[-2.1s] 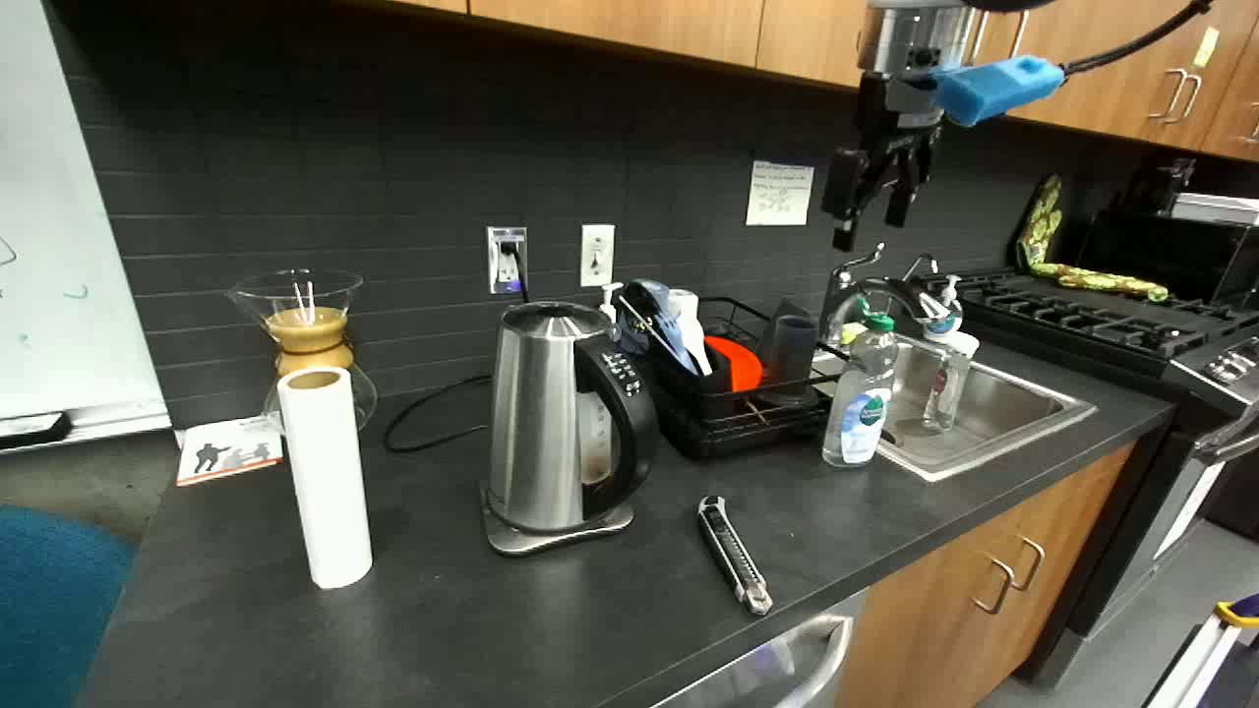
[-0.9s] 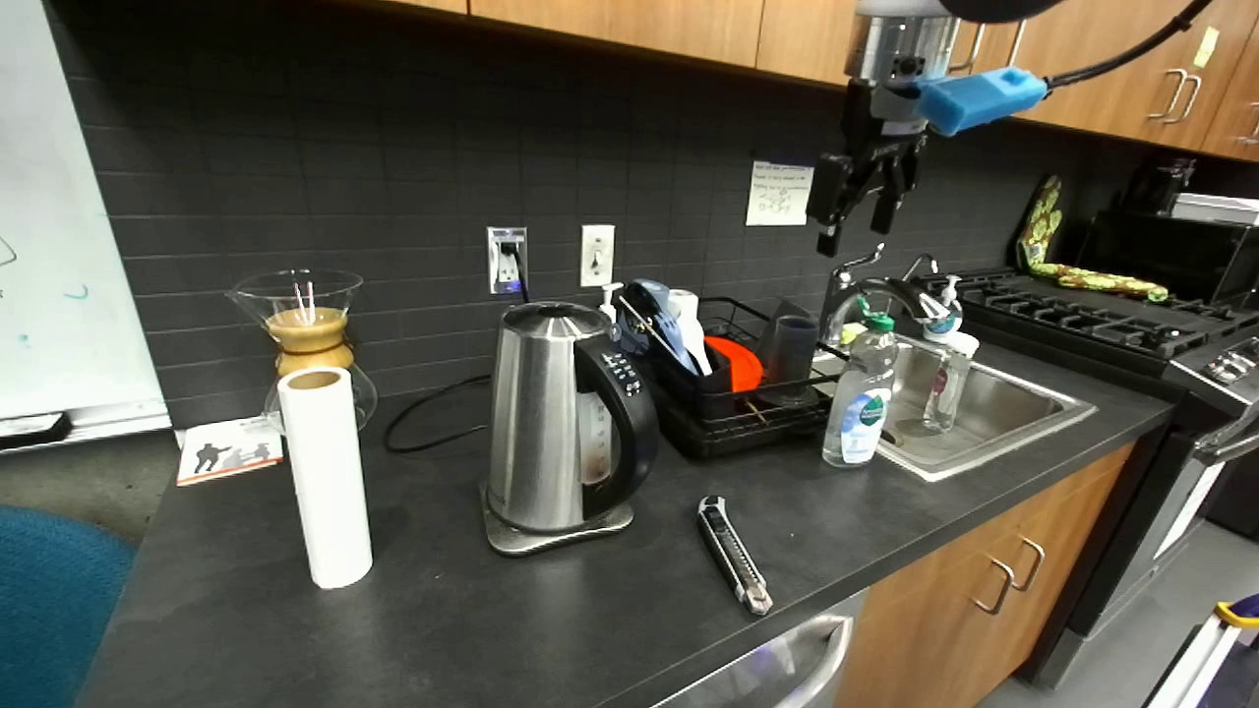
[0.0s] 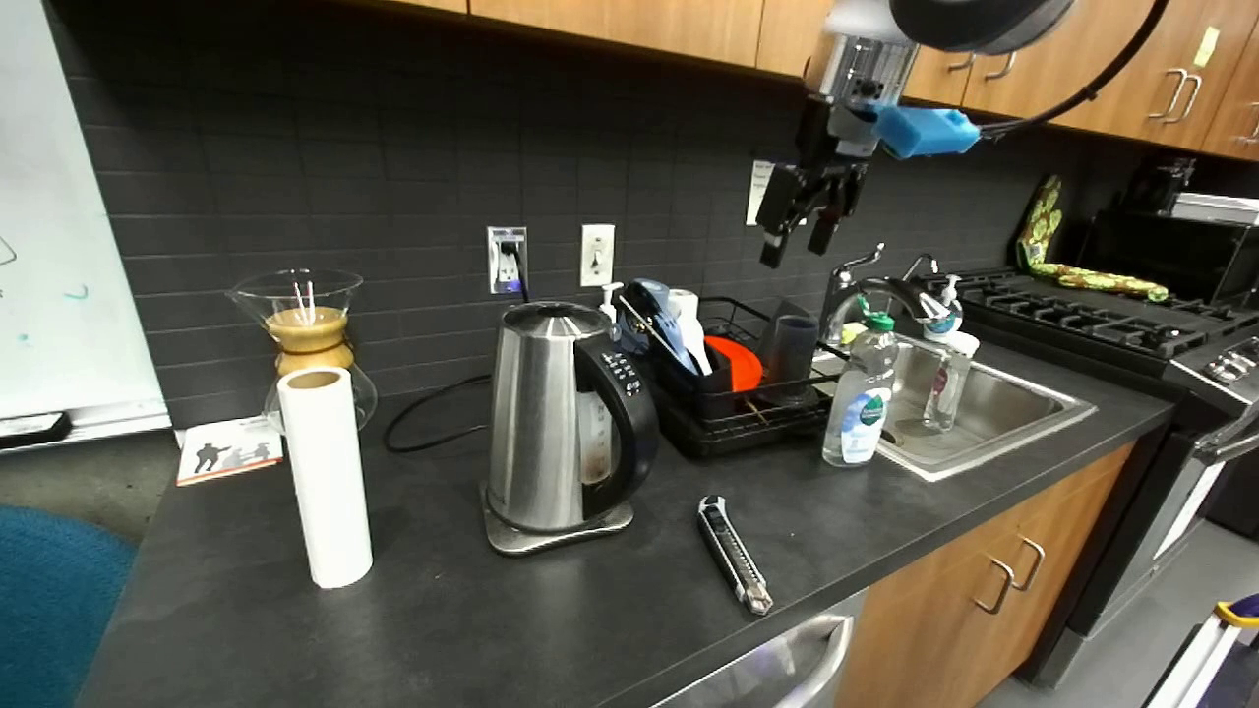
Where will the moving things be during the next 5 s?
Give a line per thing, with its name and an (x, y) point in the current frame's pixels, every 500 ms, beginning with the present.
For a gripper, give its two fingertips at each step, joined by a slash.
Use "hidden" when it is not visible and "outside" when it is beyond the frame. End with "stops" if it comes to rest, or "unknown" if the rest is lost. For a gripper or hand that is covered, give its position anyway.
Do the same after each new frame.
gripper: (813, 255)/(771, 267) (803, 269)/(778, 283) (781, 272)/(760, 293) (783, 280)/(746, 305) (771, 285)/(730, 314) (743, 297)/(706, 331) (708, 298)/(672, 337) (687, 298)/(654, 339) (676, 303)/(644, 347) (661, 316)/(634, 355) (647, 330)/(631, 352)

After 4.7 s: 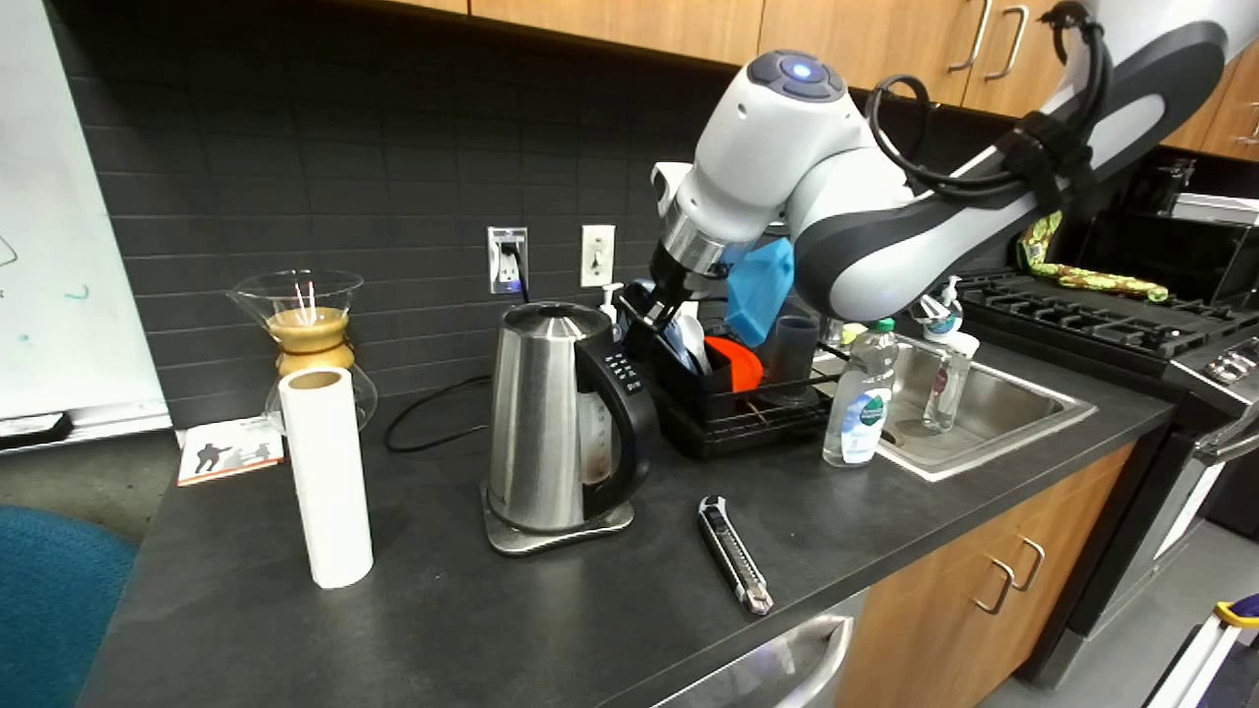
gripper: (657, 318)/(630, 355) (646, 332)/(631, 353) (654, 320)/(626, 359) (657, 315)/(625, 357) (656, 314)/(624, 355) (642, 333)/(627, 352) (640, 326)/(628, 342) (646, 297)/(617, 331) stops

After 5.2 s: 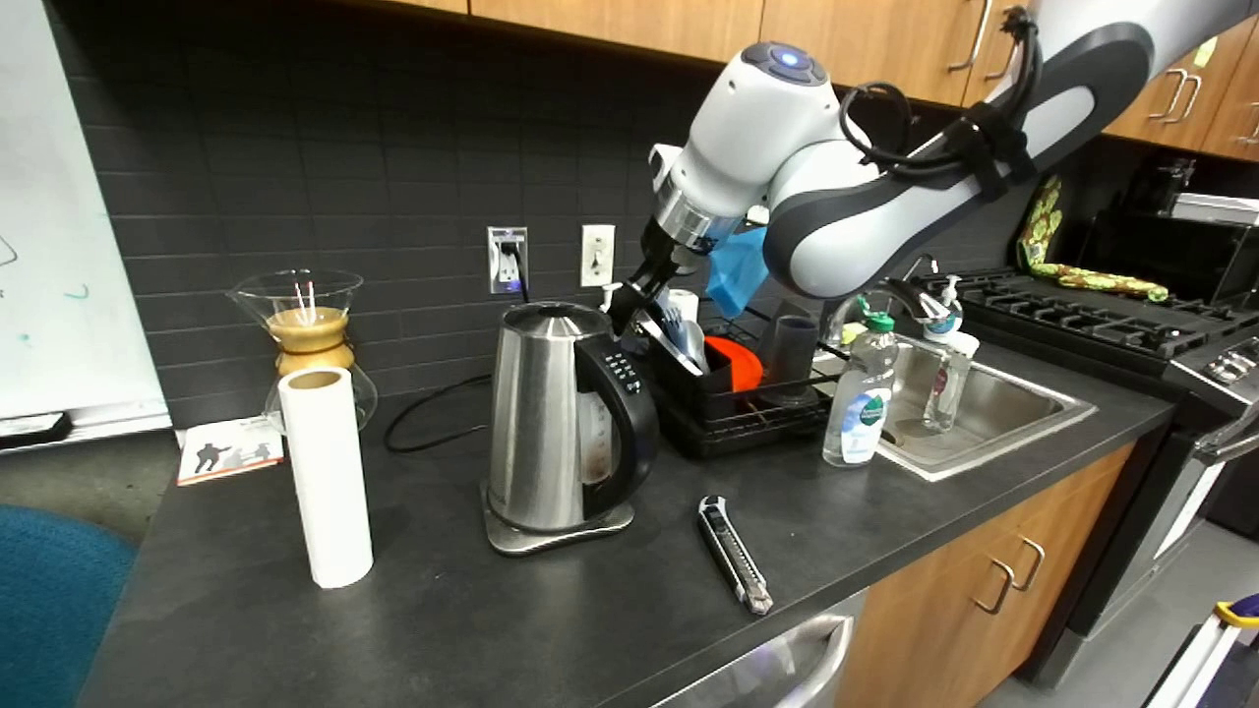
gripper: (649, 294)/(615, 329) (653, 302)/(619, 337) (654, 309)/(619, 341) (651, 314)/(614, 343) (654, 328)/(617, 356) (644, 338)/(614, 360) (637, 349)/(615, 363) (657, 319)/(620, 343) (669, 304)/(636, 328) stops

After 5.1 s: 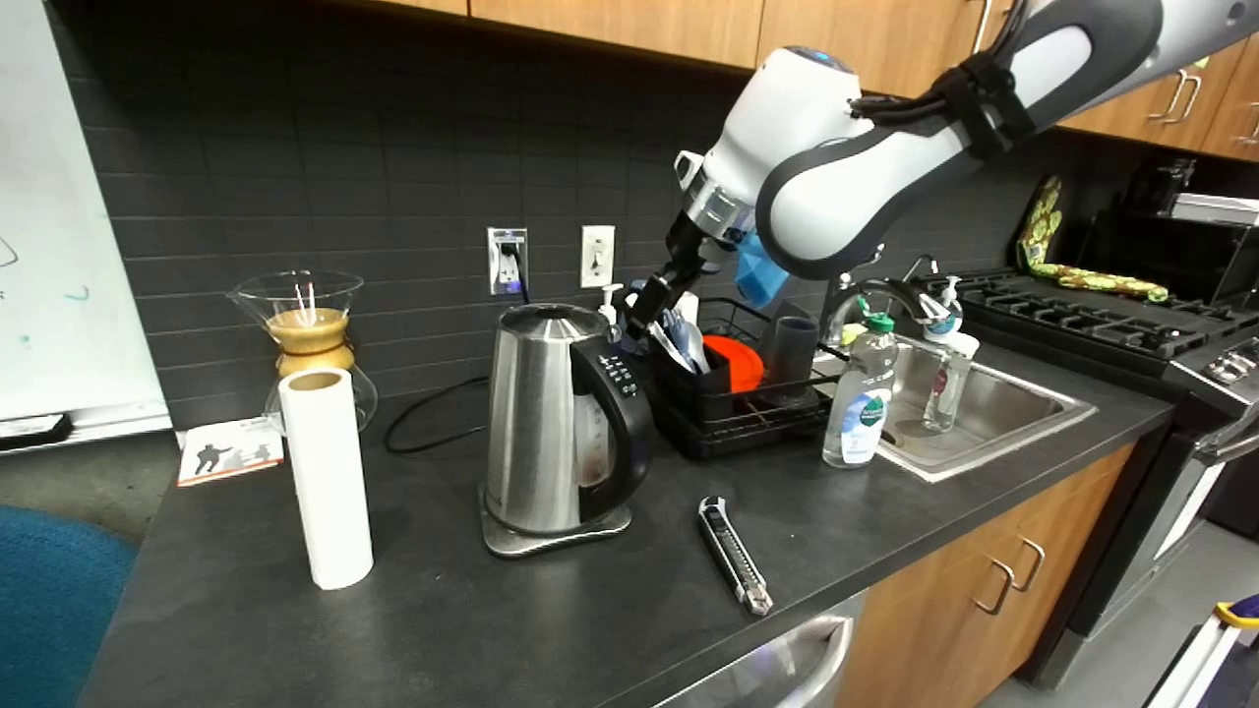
gripper: (664, 306)/(634, 334) (659, 312)/(630, 341) (654, 319)/(626, 347) (650, 323)/(627, 347) (649, 325)/(628, 346) (645, 327)/(638, 334) (645, 326)/(645, 327) (647, 310)/(646, 311) (659, 298)/(653, 303) (678, 276)/(654, 297) (694, 274)/(659, 305)

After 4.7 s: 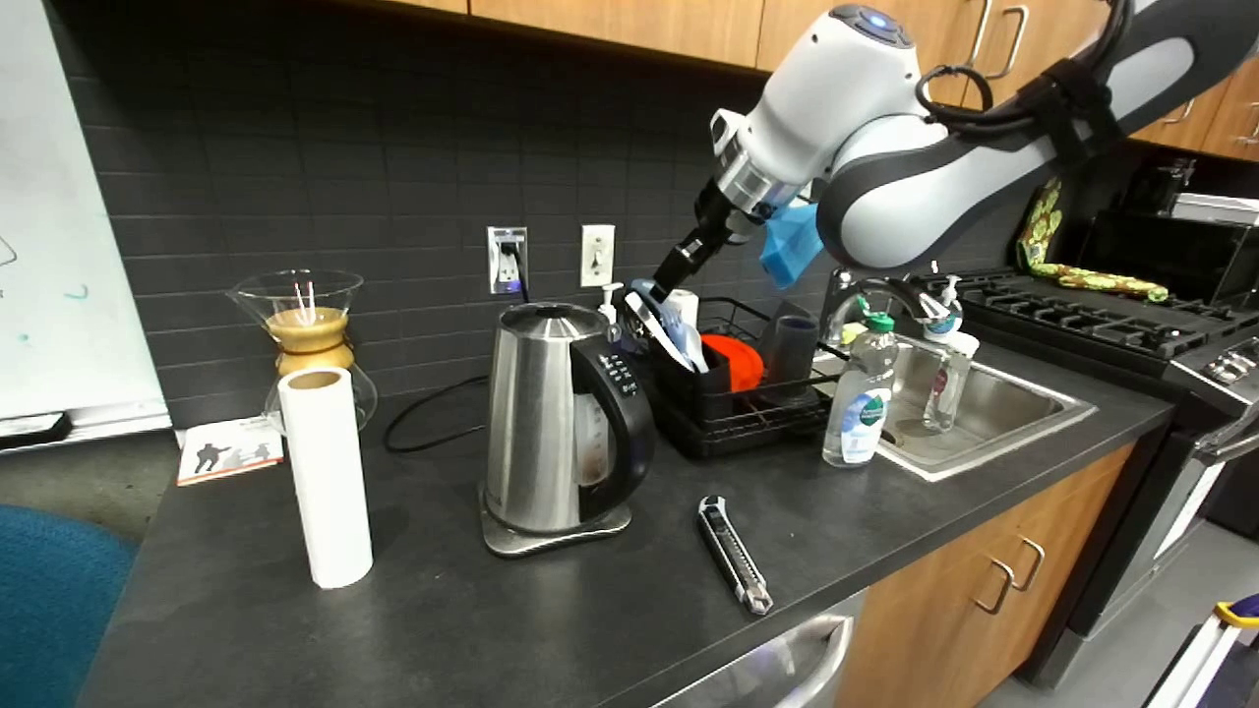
gripper: (687, 271)/(657, 297) (695, 276)/(660, 307) (695, 277)/(660, 309) (695, 277)/(660, 309) (695, 277)/(660, 309) (691, 276)/(656, 309) (678, 279)/(641, 312) (658, 287)/(622, 322) (644, 298)/(617, 326) (635, 303)/(623, 314) (632, 302)/(624, 309)

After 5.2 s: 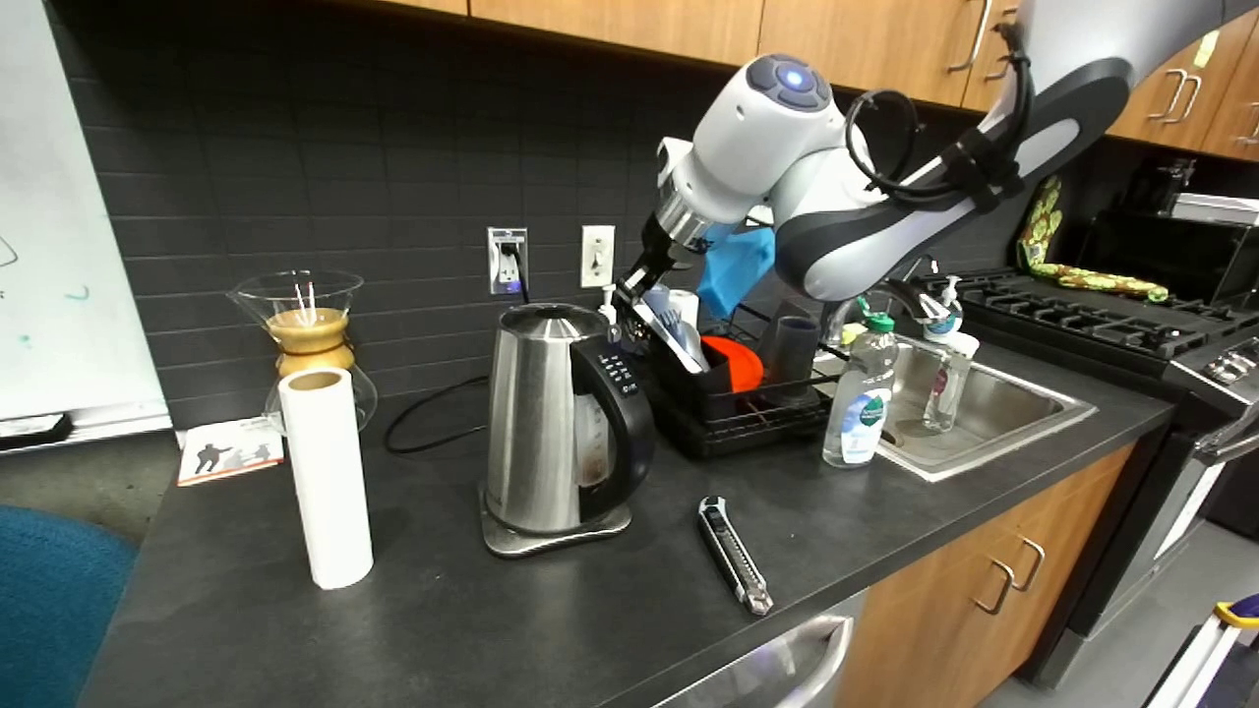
white plastic spatula: (681, 352) (678, 328) (676, 304) (671, 286) (668, 293) (679, 322) (705, 370) (730, 409) (755, 448) (758, 473) (746, 489)
gripper: (632, 295)/(624, 302) (630, 269)/(622, 276) (632, 239)/(623, 245) (629, 212)/(619, 218) (619, 213)/(609, 218) (632, 241)/(622, 246) (655, 305)/(645, 310) (677, 347)/(667, 353) (695, 386)/(685, 392) (693, 411)/(683, 417) (677, 435)/(666, 442)

